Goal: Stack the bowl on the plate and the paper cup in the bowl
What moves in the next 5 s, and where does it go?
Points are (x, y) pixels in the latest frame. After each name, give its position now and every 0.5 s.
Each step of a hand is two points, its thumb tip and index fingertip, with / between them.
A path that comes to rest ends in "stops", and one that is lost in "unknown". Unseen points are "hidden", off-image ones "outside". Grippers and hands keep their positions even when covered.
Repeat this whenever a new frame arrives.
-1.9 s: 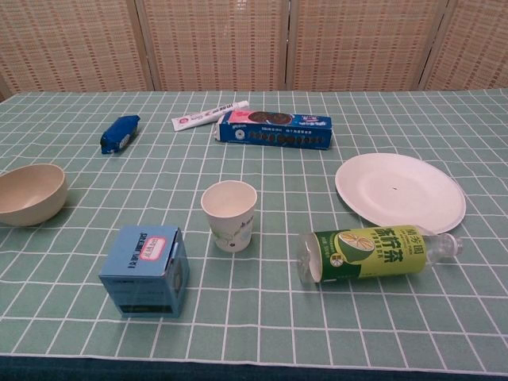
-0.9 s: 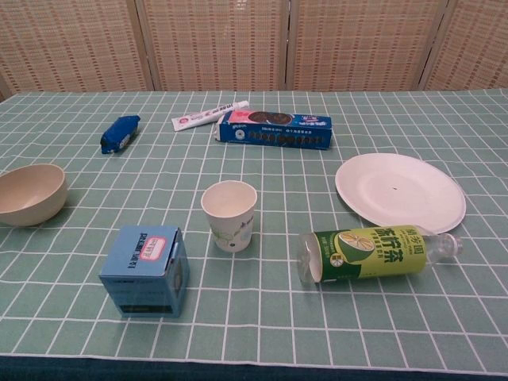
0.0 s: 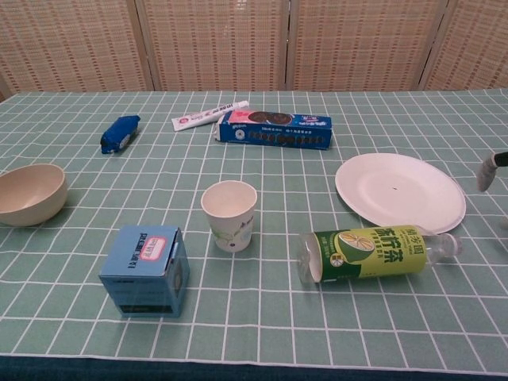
white paper plate: (400, 194) (400, 194) (398, 192) (379, 173) (360, 148) (290, 130) (237, 140) (225, 156) (228, 171) (232, 178) (232, 178)
right robot hand: (500, 223)/(482, 190) (455, 231)/(441, 200) (444, 229)/(429, 202) (425, 198)/(415, 188) (393, 144)/(391, 138) (324, 115)/(322, 109) (264, 125)/(262, 119) (253, 157)/(250, 148) (261, 192)/(232, 154) (286, 190)/(234, 124) (388, 145)/(345, 71)

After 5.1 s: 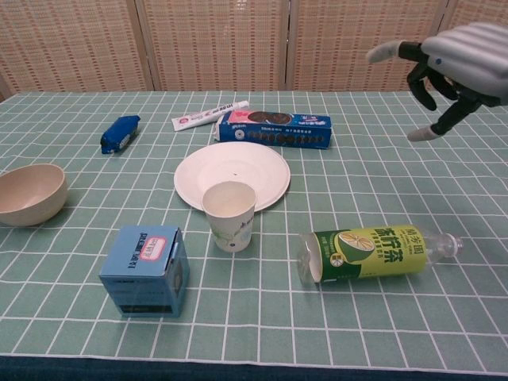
beige bowl: (27, 194) (27, 194) (27, 194) (27, 194) (27, 194) (27, 194) (30, 192) (47, 177) (98, 152) (181, 144) (230, 152)
left robot hand: outside outside (0, 183)/(12, 130) outside (0, 224)/(5, 189) (0, 225)/(8, 202) (0, 218)/(2, 204) (18, 203)/(20, 192) (73, 174)/(74, 164) (157, 165)/(158, 156) (206, 169)/(208, 161)

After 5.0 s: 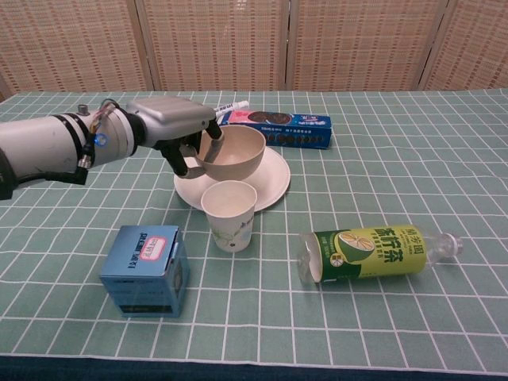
white printed paper cup: (229, 215) (229, 215) (229, 215) (229, 215) (229, 215) (229, 215) (229, 215) (229, 215) (225, 210) (214, 197) (214, 151)
left robot hand: (206, 169)/(208, 161) (206, 171)/(210, 164) (194, 174)/(218, 145) (175, 167)/(215, 130) (184, 191)/(245, 147) (210, 218)/(279, 175) (218, 226)/(285, 187) (216, 230)/(278, 194) (215, 228)/(265, 199) (208, 216)/(244, 197) (212, 167)/(242, 147)

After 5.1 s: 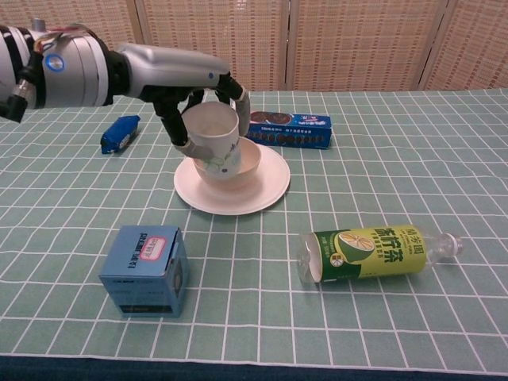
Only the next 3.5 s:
white printed paper cup: (214, 140) (217, 125) (215, 140) (219, 148) (226, 153) stops
left robot hand: (214, 155)/(243, 135) (217, 137)/(241, 120) (215, 151)/(237, 134) (202, 148)/(226, 120) (178, 134)/(208, 90) (56, 128)/(81, 79) outside outside

